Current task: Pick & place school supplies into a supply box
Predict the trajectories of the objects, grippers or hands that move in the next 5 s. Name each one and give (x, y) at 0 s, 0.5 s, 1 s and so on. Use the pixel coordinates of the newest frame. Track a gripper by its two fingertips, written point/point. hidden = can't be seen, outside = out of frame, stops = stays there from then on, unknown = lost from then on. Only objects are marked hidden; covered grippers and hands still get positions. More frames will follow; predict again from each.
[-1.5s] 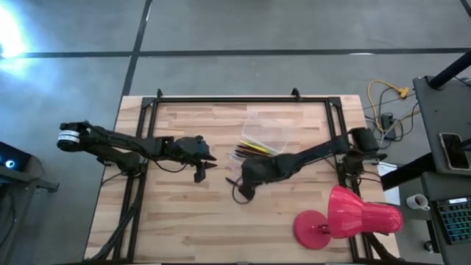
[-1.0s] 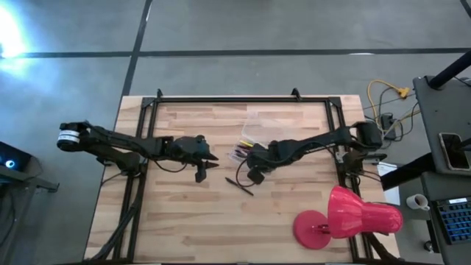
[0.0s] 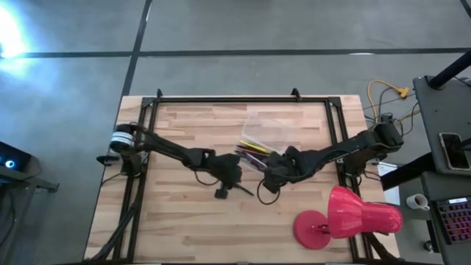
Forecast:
black pen: (239, 186) (239, 179) (238, 171) (251, 159) (256, 158) (255, 159) stops
robot's left gripper: (241, 182)/(239, 187) (237, 187)/(236, 189) (239, 172)/(239, 173) (254, 155)/(254, 156) (255, 150)/(253, 154) (247, 159)/(246, 163) (242, 163)/(241, 167) (234, 169)/(233, 174) stops
robot's right gripper: (271, 172)/(277, 164) (274, 172)/(280, 164) (273, 158)/(281, 151) (278, 150)/(287, 143) (286, 149)/(295, 144) (310, 147)/(316, 149) (304, 136)/(306, 138) (300, 129)/(302, 130) (299, 128)/(301, 129) (285, 127)/(287, 128) (277, 124)/(279, 126)

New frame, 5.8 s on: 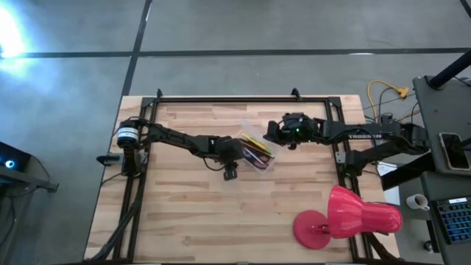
black pen: (254, 156) (256, 154) (255, 154) (254, 153) (253, 153) (252, 151) (251, 149) stops
silver pen: (255, 157) (256, 155) (255, 154) (254, 154) (253, 153) (252, 152) (251, 150) stops
robot's left gripper: (238, 160)/(238, 164) (235, 160)/(236, 164) (232, 157)/(233, 161) (231, 125)/(233, 129) (249, 128)/(251, 131) (243, 139)/(244, 142) (240, 141)/(241, 145) (240, 144)/(241, 147) (241, 144)/(242, 148) (233, 140)/(234, 144) (217, 147)/(218, 149)
robot's right gripper: (263, 137)/(265, 138) (260, 151)/(262, 152) (252, 155)/(254, 156) (255, 156)/(257, 157) (255, 159)/(257, 160) (253, 163)/(254, 163) (252, 163)/(254, 164) (249, 161)/(251, 162) (254, 151)/(256, 151) (254, 147)/(256, 146) (272, 135)/(274, 134)

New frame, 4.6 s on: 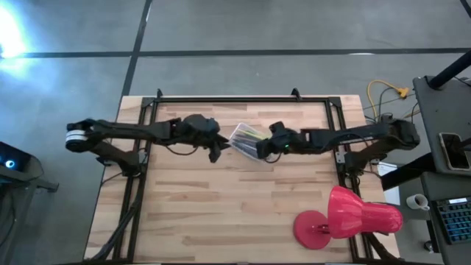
robot's left gripper: (230, 141)/(231, 144) (215, 148)/(217, 150) (216, 145)/(218, 148) (209, 145)/(210, 147) (195, 149)/(196, 152) (190, 151)/(191, 153) (187, 151)/(186, 154) (187, 161)/(186, 164) (187, 161)/(186, 164) (189, 162)/(188, 165) (191, 166)/(191, 169)
robot's right gripper: (256, 145)/(257, 144) (276, 133)/(277, 132) (287, 144)/(287, 142) (284, 149)/(283, 147) (288, 155)/(287, 153) (286, 159)/(286, 157) (286, 159)/(286, 157) (298, 153)/(297, 152) (306, 152)/(304, 151) (301, 158)/(300, 156) (301, 158)/(300, 157)

